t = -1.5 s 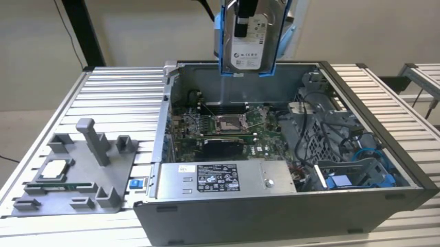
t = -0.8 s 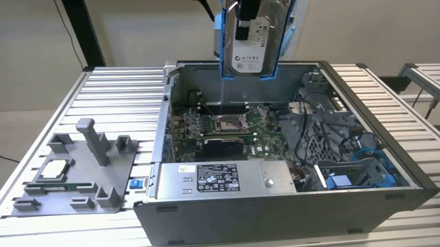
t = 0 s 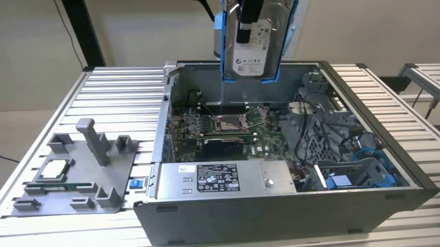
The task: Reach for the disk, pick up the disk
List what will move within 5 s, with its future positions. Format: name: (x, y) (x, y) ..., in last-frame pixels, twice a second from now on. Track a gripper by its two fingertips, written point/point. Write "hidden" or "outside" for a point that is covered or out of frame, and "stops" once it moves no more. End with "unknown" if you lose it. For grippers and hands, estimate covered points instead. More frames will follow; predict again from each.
hard disk in blue caddy: (256, 38) (257, 42) (259, 45) (260, 48) (262, 51) (264, 55) (265, 58) (267, 61) (269, 64) (271, 68) (273, 72)
gripper: (240, 40)/(240, 40) (241, 43)/(241, 43) (242, 46)/(242, 46) (244, 49)/(244, 49) (245, 52)/(245, 52) (246, 55)/(246, 55) (247, 58)/(247, 58) (249, 62)/(249, 62) (250, 65)/(250, 65) (251, 69)/(251, 69) (253, 72)/(253, 72)

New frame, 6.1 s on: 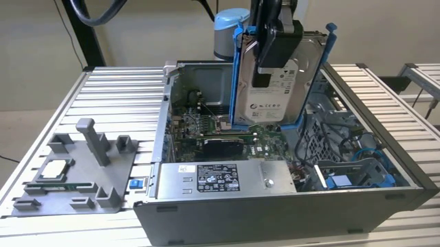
hard disk in blue caddy: (278, 82) (279, 84) (280, 84) (280, 84) (282, 85) (286, 85) (292, 86) (298, 86) (304, 86) (309, 89) (314, 92)
gripper: (256, 81)/(256, 81) (257, 84)/(257, 84) (258, 84)/(258, 84) (258, 84)/(258, 84) (258, 84)/(258, 84) (263, 84)/(263, 84) (269, 84)/(269, 84) (273, 85)/(273, 85) (279, 86)/(279, 86) (287, 88)/(287, 88) (293, 93)/(293, 93)

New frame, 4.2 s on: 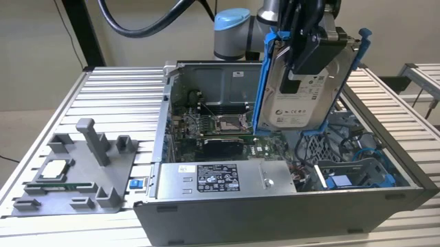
hard disk in blue caddy: (306, 86) (311, 90) (316, 94) (321, 98) (327, 101) (331, 103) (335, 104) (339, 104) (342, 105) (352, 106) (360, 107)
gripper: (282, 87)/(282, 87) (290, 89)/(290, 89) (295, 95)/(295, 95) (299, 101)/(299, 101) (302, 104)/(302, 104) (304, 104)/(304, 104) (306, 104)/(306, 104) (311, 105)/(311, 105) (318, 106)/(318, 106) (327, 107)/(327, 107) (335, 107)/(335, 107)

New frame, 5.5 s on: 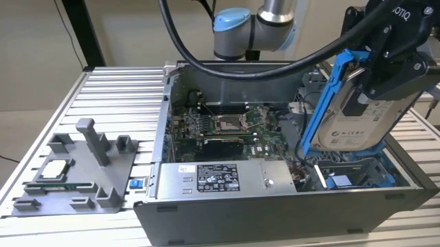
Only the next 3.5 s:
hard disk in blue caddy: (368, 107) (374, 108) (380, 108) (386, 109) (390, 113) (392, 116) stops
gripper: (343, 107)/(343, 107) (351, 107)/(351, 107) (358, 108)/(358, 108) (363, 110)/(363, 110) (367, 113)/(367, 113) (366, 117)/(366, 117) stops

